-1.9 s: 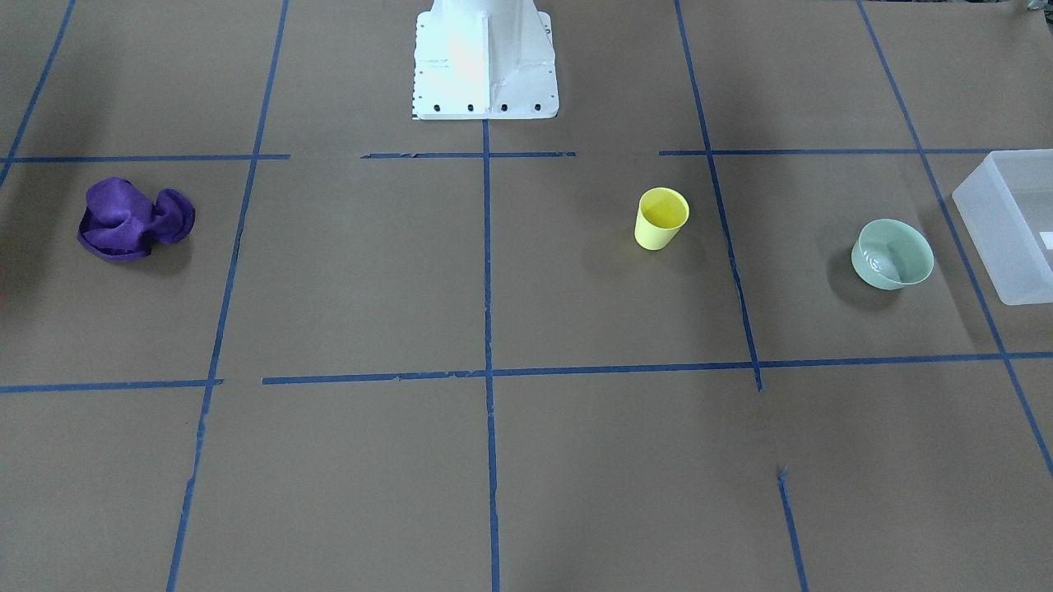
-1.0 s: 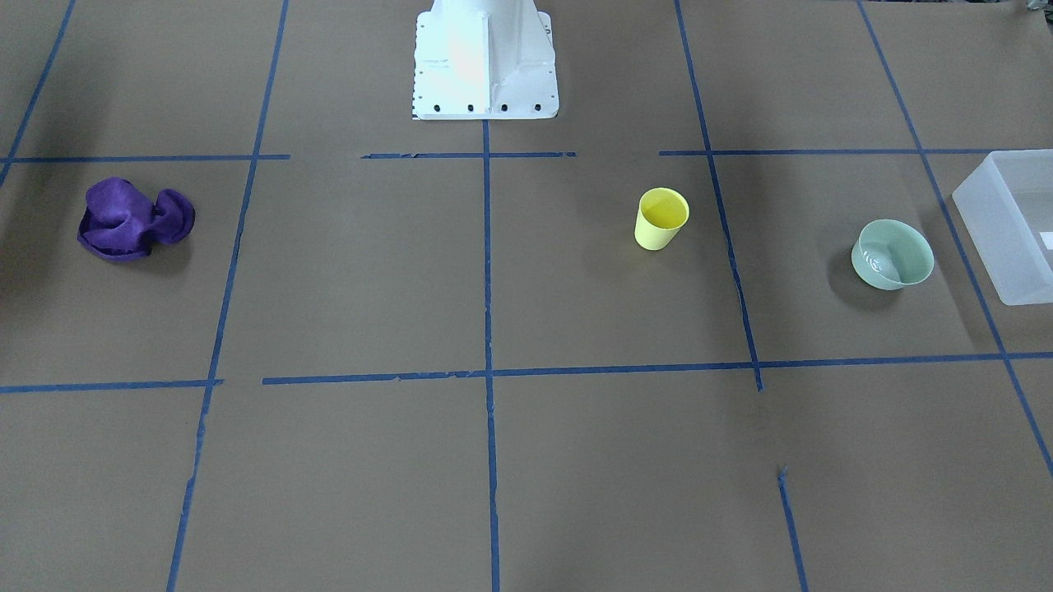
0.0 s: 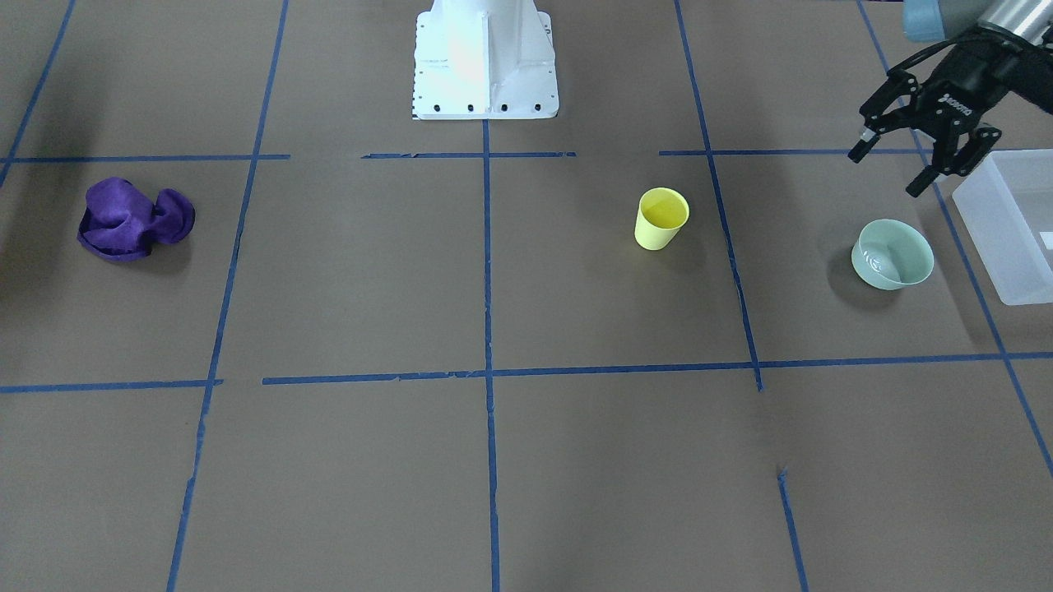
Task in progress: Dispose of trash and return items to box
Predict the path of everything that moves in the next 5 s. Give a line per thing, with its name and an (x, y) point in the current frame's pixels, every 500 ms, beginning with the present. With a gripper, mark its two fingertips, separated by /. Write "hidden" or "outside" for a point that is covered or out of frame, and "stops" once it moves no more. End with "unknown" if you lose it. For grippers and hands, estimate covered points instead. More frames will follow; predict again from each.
yellow cup: (661, 219) (661, 219) (661, 219) (661, 219) (661, 219) (706, 221) (781, 218) (924, 206) (1051, 195) (1051, 201) (1045, 204)
robot's left gripper: (903, 195)/(849, 165) (802, 204)/(758, 191) (741, 222)/(708, 220) (697, 215)/(662, 215) (686, 214)/(657, 214) (694, 222)/(692, 222) (819, 222)/(817, 221) (1010, 191)/(1008, 190) outside outside outside

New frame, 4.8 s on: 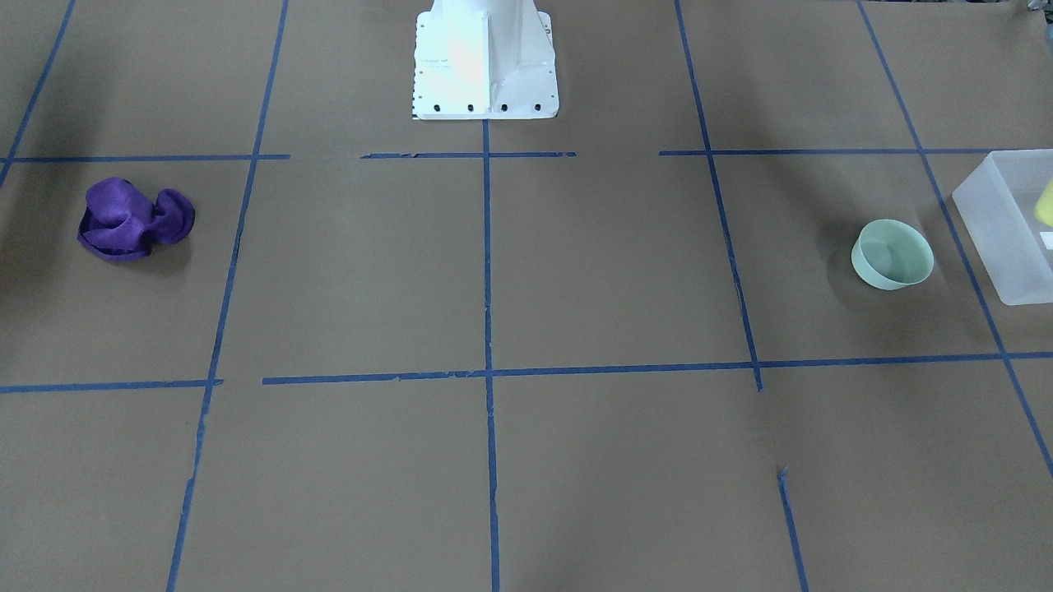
yellow cup: (1051, 204) (1039, 205) (1026, 205) stops
crumpled purple cloth: (133, 220) (133, 220) (133, 220) (133, 220) (133, 220) (133, 220) (133, 220) (133, 222) (133, 223) (94, 231) (25, 244)
robot's left gripper: outside (1051, 201)/(1050, 201) (1049, 200)/(1041, 196) outside/(1034, 193) outside/(1032, 192) outside/(1040, 186) outside/(1047, 191) stops
robot's right gripper: outside outside outside outside outside (3, 202)/outside (110, 223)/(43, 232) (159, 220)/(100, 231) (172, 224)/(117, 234) (145, 235)/(123, 239) (18, 249)/(15, 250)

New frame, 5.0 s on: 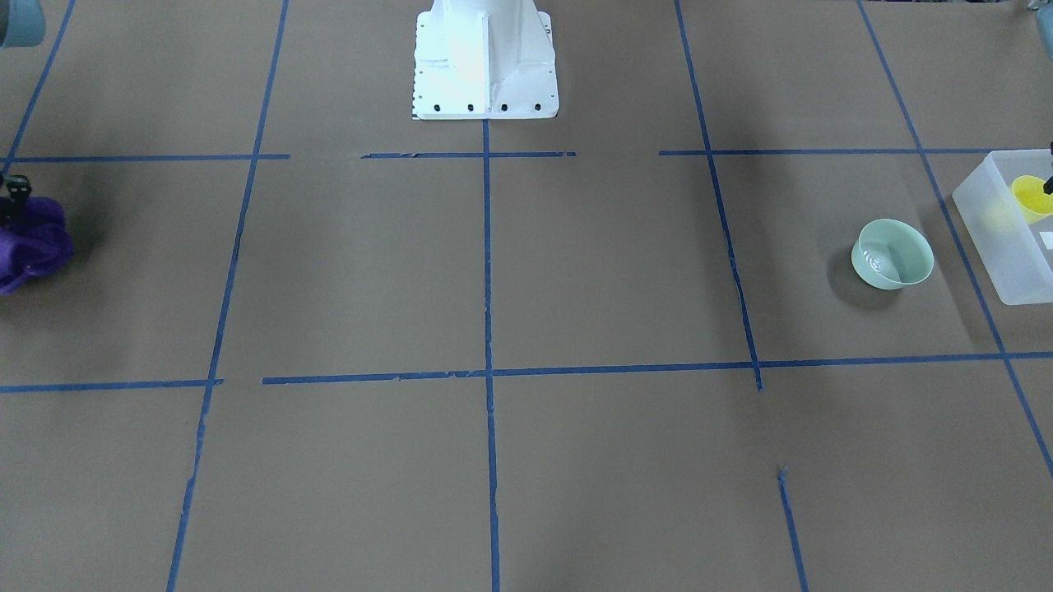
pale green bowl: (892, 255) (892, 255) (892, 255) (892, 255) (891, 255) (888, 253) (885, 251) (899, 235) (932, 204) hidden hidden
robot's left gripper: outside/(1048, 193) outside/(1048, 193) outside/(1048, 194) outside/(1019, 207) (1001, 248)/(939, 232) (950, 257)/(906, 249) (928, 261)/(904, 256) (902, 244)/(900, 244) (938, 211)/(937, 210) outside outside
robot's right gripper: (3, 248)/outside outside outside outside outside stops

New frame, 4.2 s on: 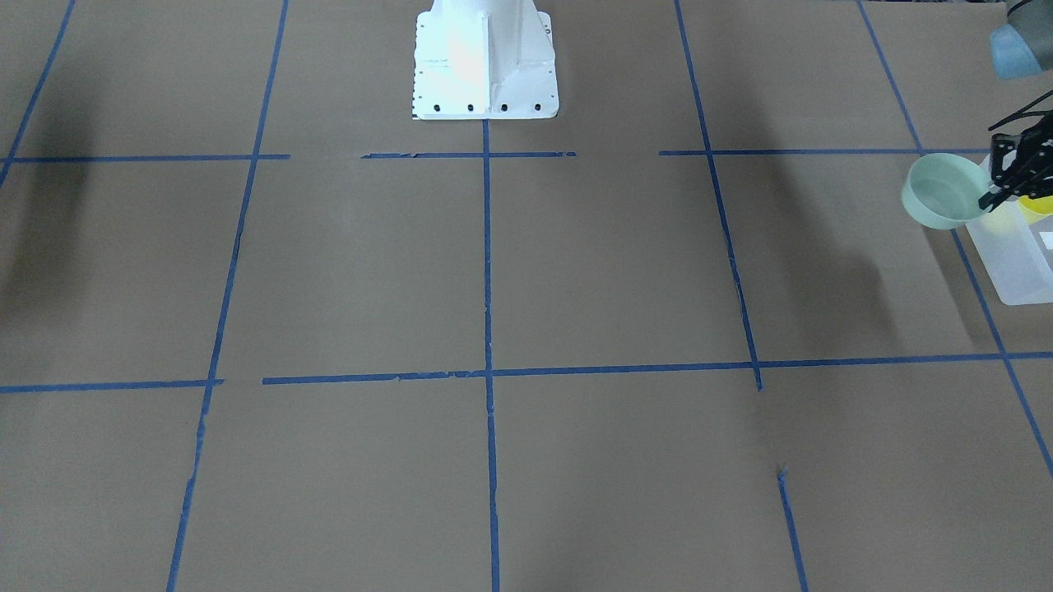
pale green bowl: (946, 191) hidden hidden hidden hidden (1035, 260) stops
robot's left gripper: (987, 208)/(985, 207) outside outside outside outside outside outside outside outside outside outside

